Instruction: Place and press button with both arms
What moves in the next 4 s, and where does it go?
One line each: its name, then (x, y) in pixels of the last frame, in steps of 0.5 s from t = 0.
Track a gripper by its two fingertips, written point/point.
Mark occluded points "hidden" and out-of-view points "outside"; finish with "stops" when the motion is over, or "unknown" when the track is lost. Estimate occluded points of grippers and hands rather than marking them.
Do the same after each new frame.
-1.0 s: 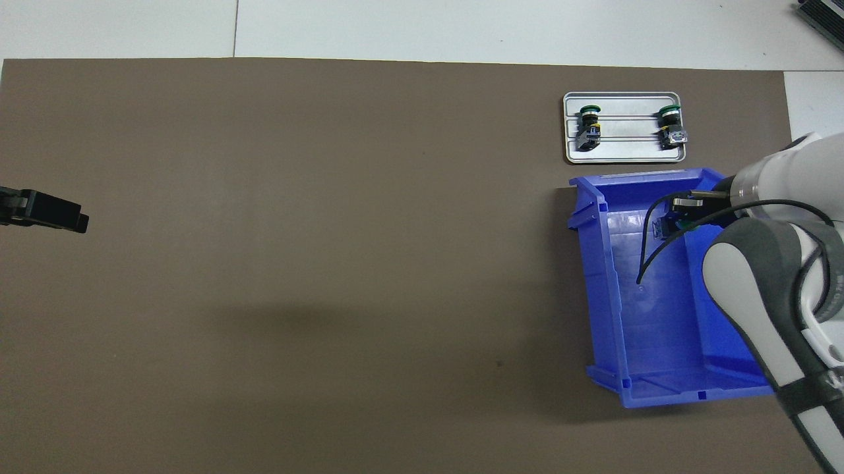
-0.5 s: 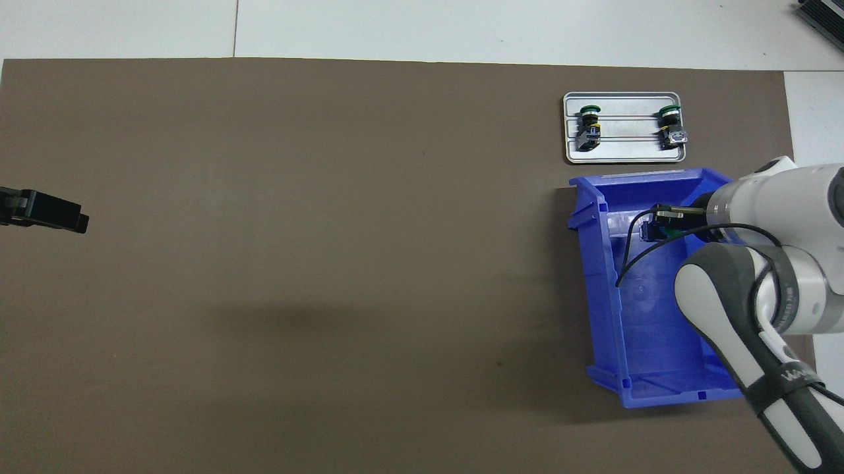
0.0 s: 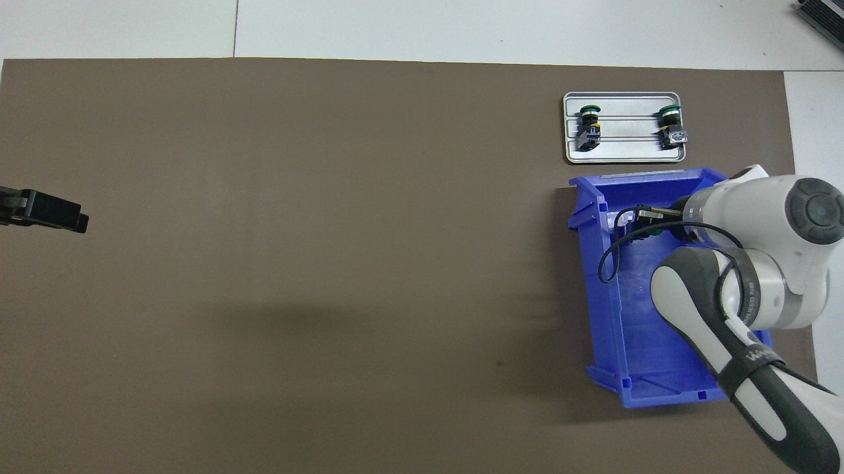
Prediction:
robot's right gripper: (659, 225)/(637, 221) (656, 227)/(635, 223) (657, 227)/(632, 222) (666, 229)/(627, 221) (670, 228)/(625, 219) (677, 222)/(631, 213) (711, 218)/(658, 207) (765, 214)/(702, 206) (784, 215)/(716, 212)

